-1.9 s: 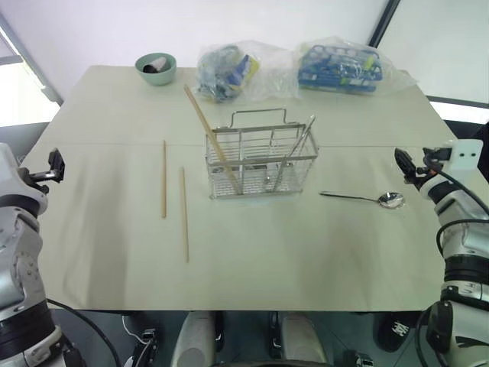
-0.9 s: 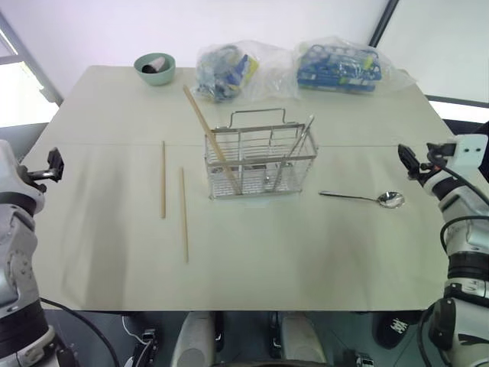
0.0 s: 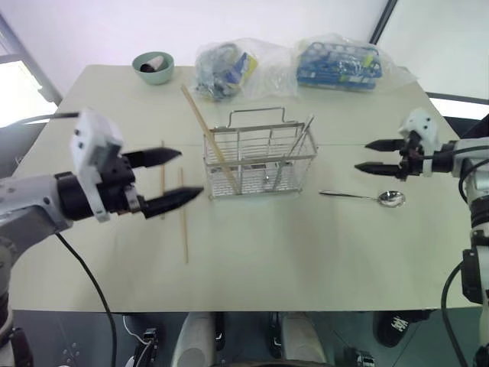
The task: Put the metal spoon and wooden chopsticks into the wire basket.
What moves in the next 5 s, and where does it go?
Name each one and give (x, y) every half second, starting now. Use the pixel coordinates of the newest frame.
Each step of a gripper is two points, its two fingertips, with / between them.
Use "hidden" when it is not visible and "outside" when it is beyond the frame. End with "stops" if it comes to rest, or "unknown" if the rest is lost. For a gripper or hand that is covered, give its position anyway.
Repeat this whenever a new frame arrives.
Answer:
metal spoon: (364, 198) (364, 198) (349, 209) (335, 220) (312, 126) (298, 72) (294, 107) (290, 142) (290, 149) (293, 149) (295, 149)
left gripper: (204, 188)/(183, 153) (224, 217)/(211, 176) (222, 191)/(206, 150) (221, 164)/(201, 125) (225, 150)/(204, 111) (227, 141)/(206, 104) (225, 128)/(200, 93) (222, 116)/(195, 81) (205, 97)/(173, 76) (193, 124)/(163, 114) (181, 151)/(152, 152)
right gripper: (354, 166)/(364, 146) (352, 202)/(355, 182) (337, 211)/(340, 198) (322, 220)/(325, 213) (305, 133)/(309, 128) (296, 73)/(304, 67) (298, 81)/(313, 72) (299, 89)/(321, 77) (313, 96)/(329, 76) (310, 141)/(316, 112) (306, 187)/(303, 148)

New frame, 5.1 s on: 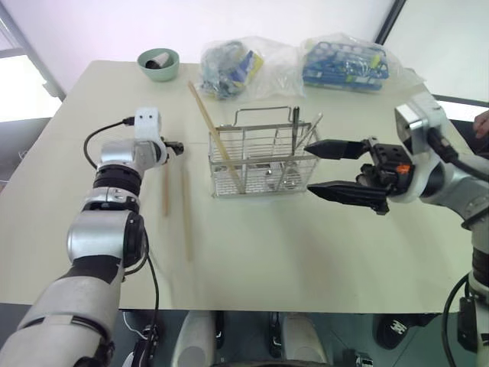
wooden chopstick: (164, 180) (160, 169) (154, 67) (187, 61) (237, 88) (250, 135) stops
wooden chopstick: (189, 213) (189, 213) (189, 213) (189, 213) (189, 213) (189, 213) (189, 213) (189, 213) (191, 213) (207, 161) (228, 96)
left gripper: (179, 154)/(152, 156) (164, 153)/(156, 153) outside outside (263, 44)/(255, 41) (274, 31)/(231, 26) (164, 34)/(130, 40) (202, 177)/(173, 178) (192, 187)/(180, 188) outside outside
right gripper: (306, 187)/(303, 148) (308, 182)/(307, 145) (313, 174)/(314, 140) (316, 167)/(319, 135) (315, 160)/(320, 131) (316, 154)/(322, 126) (311, 154)/(316, 128) (309, 157)/(312, 130) (308, 159)/(313, 132) (309, 156)/(313, 130) (310, 154)/(315, 129)

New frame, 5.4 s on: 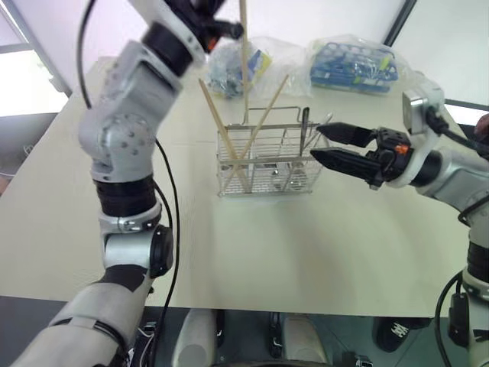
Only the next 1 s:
wooden chopstick: (244, 44) (252, 98) (254, 132)
left gripper: outside (265, 8)/(236, 7) (252, 6)/(207, 0)
right gripper: (310, 152)/(316, 128) (314, 149)/(321, 125) (319, 148)/(327, 123)

